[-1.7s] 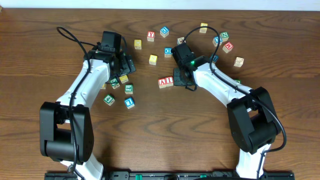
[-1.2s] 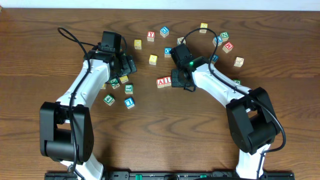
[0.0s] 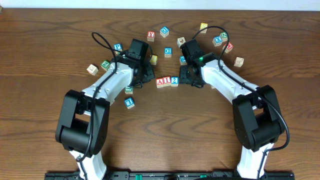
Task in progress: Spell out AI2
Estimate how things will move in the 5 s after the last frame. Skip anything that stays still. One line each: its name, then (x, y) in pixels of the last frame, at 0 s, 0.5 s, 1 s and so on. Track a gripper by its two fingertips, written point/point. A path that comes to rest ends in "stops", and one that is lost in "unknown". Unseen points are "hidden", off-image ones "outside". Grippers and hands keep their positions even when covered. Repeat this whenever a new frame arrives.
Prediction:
robot's left gripper: (147, 77)/(148, 77) (157, 80)/(157, 80) (156, 77)/(157, 77) (152, 78)/(153, 78) (151, 80)/(152, 79) (155, 78)/(156, 78) stops
robot's right gripper: (182, 79)/(194, 80) (181, 79)/(196, 80) (187, 79)/(191, 79) (189, 78)/(191, 79) (189, 79)/(192, 79) (189, 79)/(192, 79) (188, 79)/(192, 79) (189, 79)/(192, 80) (188, 81)/(191, 82) (187, 81)/(190, 82) (185, 82)/(188, 82)

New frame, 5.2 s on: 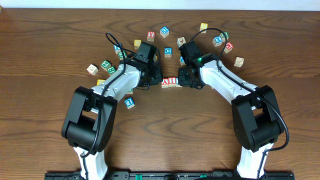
robot's left gripper: (157, 79)/(158, 79) (158, 77)/(159, 77) (158, 77)/(159, 77) (147, 77)/(148, 77) (146, 77)/(147, 77) (145, 77)/(146, 77) (145, 77)/(146, 77) (146, 77)/(146, 77) (146, 77)/(147, 77) (140, 77)/(141, 76) (136, 76)/(137, 75)
robot's right gripper: (185, 82)/(187, 82) (184, 82)/(187, 82) (184, 82)/(187, 82) (186, 85)/(189, 85) (184, 87)/(186, 87) (180, 88)/(182, 87) (179, 86)/(182, 86) (180, 87)/(182, 87) (178, 71)/(181, 71) (171, 69)/(171, 69) (171, 71)/(171, 71)

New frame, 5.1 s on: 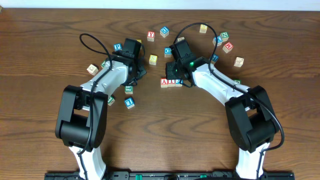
robot's right gripper: (171, 71)/(171, 71) (172, 73)/(172, 73) (170, 74)/(170, 74) (170, 74)/(170, 74) (170, 75)/(170, 75) (170, 75)/(170, 75) (169, 73)/(170, 73) (178, 72)/(179, 72) stops

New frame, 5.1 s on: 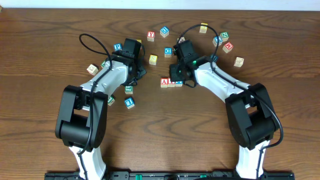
robot's left gripper: (135, 75)/(136, 75) (135, 75)/(136, 75) (135, 75)/(136, 75) (135, 75)/(136, 75) (135, 75)/(136, 75) (135, 75)/(136, 75) (135, 73)/(135, 72) (90, 66)/(103, 60) (55, 80)/(79, 65) stops
robot's right gripper: (175, 74)/(175, 74) (174, 74)/(175, 74) (182, 74)/(182, 74) (185, 81)/(185, 81) (183, 81)/(183, 81) (183, 81)/(183, 81) (193, 74)/(194, 74) (209, 63)/(222, 65) (231, 63)/(257, 68) (231, 65)/(258, 70) (232, 67)/(259, 71)

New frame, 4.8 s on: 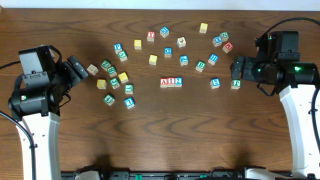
robot's left gripper: (55, 81)/(80, 65) (55, 81)/(80, 65) (56, 81)/(80, 66) (56, 81)/(80, 66) (56, 81)/(80, 66) (56, 81)/(80, 66) (56, 81)/(80, 66) (56, 81)/(80, 66) (55, 81)/(79, 66) (52, 83)/(76, 67) (47, 84)/(72, 67)
robot's right gripper: (231, 67)/(258, 72) (235, 57)/(263, 59) (247, 54)/(281, 52) (236, 92)/(267, 89) (230, 102)/(258, 99) (226, 104)/(253, 100) stops

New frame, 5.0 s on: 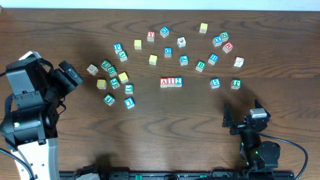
robot's left gripper: (47, 84)/(72, 67) (47, 84)/(72, 67) (63, 116)/(86, 100) (61, 118)/(84, 103) (57, 120)/(81, 103) (52, 104)/(76, 90) (56, 104)/(79, 92) (60, 112)/(81, 99) stops

